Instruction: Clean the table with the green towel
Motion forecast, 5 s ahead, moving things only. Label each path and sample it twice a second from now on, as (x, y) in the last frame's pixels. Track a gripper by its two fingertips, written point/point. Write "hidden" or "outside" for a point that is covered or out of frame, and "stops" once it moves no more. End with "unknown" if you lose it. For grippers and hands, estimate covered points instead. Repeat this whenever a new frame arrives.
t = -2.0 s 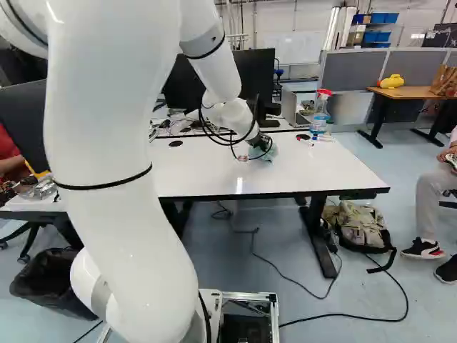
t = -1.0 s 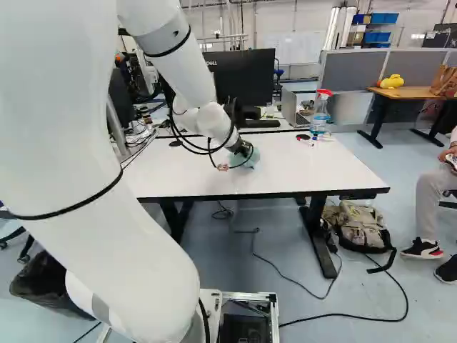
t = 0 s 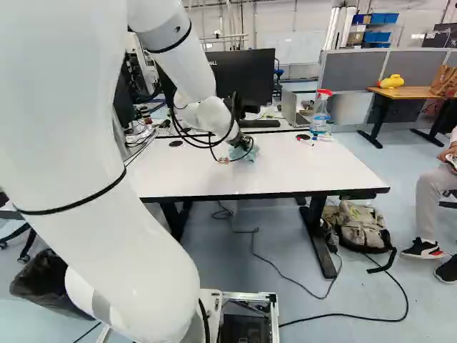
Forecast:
green towel: (244, 152) (243, 142) (242, 136) (237, 133) (233, 134) (234, 142) (233, 145) (233, 146) (233, 147) (237, 144) (240, 141)
robot's right gripper: (245, 150)/(249, 151) (246, 138)/(249, 139) (245, 133)/(249, 134) (239, 131)/(243, 131) (235, 133)/(239, 133) (236, 139)/(239, 140) (236, 145)/(239, 146) (236, 147)/(239, 148) (236, 149)/(239, 149) (243, 145)/(246, 146) (246, 142)/(250, 142)

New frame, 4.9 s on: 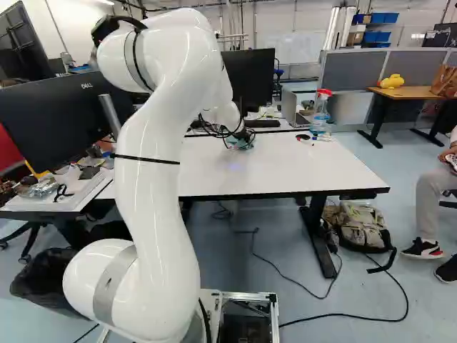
green towel: (241, 141) (239, 138) (234, 139) (230, 141) (227, 144) (227, 147) (229, 146) (231, 143) (232, 140) (230, 141) (227, 144)
robot's right gripper: (246, 142)/(250, 143) (244, 139)/(247, 139) (236, 140)/(239, 140) (229, 142)/(232, 143) (227, 147)/(231, 147) (229, 150)/(233, 151) (237, 148)/(241, 148) (240, 144)/(243, 144) (239, 140)/(242, 141) (233, 142)/(236, 142) (228, 146)/(231, 146)

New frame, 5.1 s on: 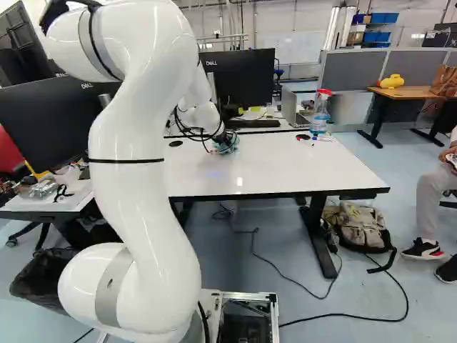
green towel: (226, 144) (230, 146) (234, 148) (239, 150) (242, 154) (240, 157) (239, 157) (239, 157) (238, 151) (236, 144) (235, 138)
robot's right gripper: (227, 147)/(231, 147) (226, 151)/(230, 152) (233, 150)/(236, 150) (242, 149)/(246, 150) (248, 153)/(251, 154) (240, 156)/(244, 157) (238, 156)/(242, 157) (238, 156)/(242, 157) (239, 149)/(242, 150) (238, 138)/(242, 139) (237, 134)/(241, 134)

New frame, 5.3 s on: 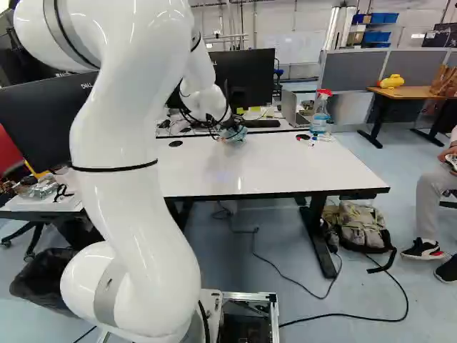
green towel: (233, 134) (232, 136) (231, 138) (230, 141) (230, 142) (232, 141) (231, 140) (228, 139) (222, 141) (217, 146) (218, 149)
robot's right gripper: (236, 132)/(239, 132) (232, 130)/(235, 131) (233, 136)/(236, 137) (233, 142)/(236, 142) (233, 144)/(236, 144) (235, 144)/(239, 144) (236, 140)/(239, 140) (228, 141)/(231, 141) (221, 144)/(224, 144) (217, 148)/(220, 148) (220, 152)/(224, 152)

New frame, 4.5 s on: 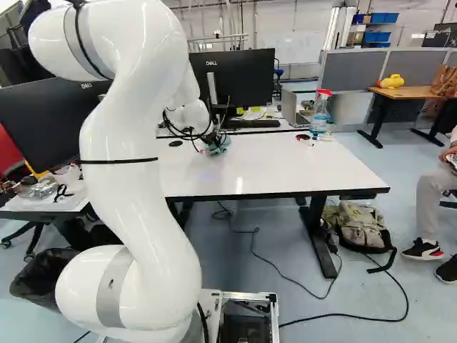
green towel: (217, 146) (218, 149) (225, 148) (232, 147) (237, 145) (238, 141) (234, 139) (227, 139) (222, 140) (217, 144) (216, 147)
robot's right gripper: (217, 148)/(220, 148) (220, 152)/(224, 152) (230, 152)/(233, 152) (239, 150)/(243, 150) (245, 146)/(248, 146) (246, 142)/(249, 142) (240, 139)/(243, 140) (231, 139)/(234, 140) (224, 142)/(227, 142) (218, 146)/(221, 146) (218, 150)/(221, 150)

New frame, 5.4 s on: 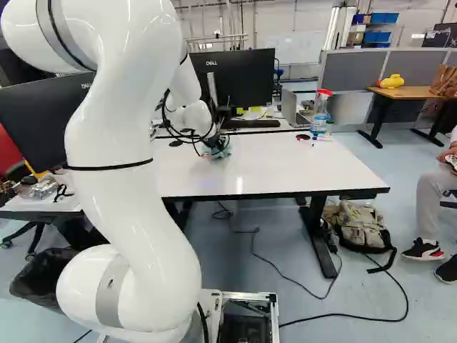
green towel: (218, 149) (217, 152) (217, 154) (216, 156) (216, 157) (216, 157) (209, 150) (202, 153) (201, 158) (204, 164) (206, 175)
robot's right gripper: (220, 152)/(224, 152) (221, 148)/(224, 149) (218, 150)/(221, 150) (219, 155)/(222, 156) (219, 156)/(223, 156) (219, 156)/(223, 156) (211, 149)/(215, 149) (203, 151)/(207, 151) (204, 156)/(208, 156) (205, 156)/(210, 157) (192, 155)/(221, 157)

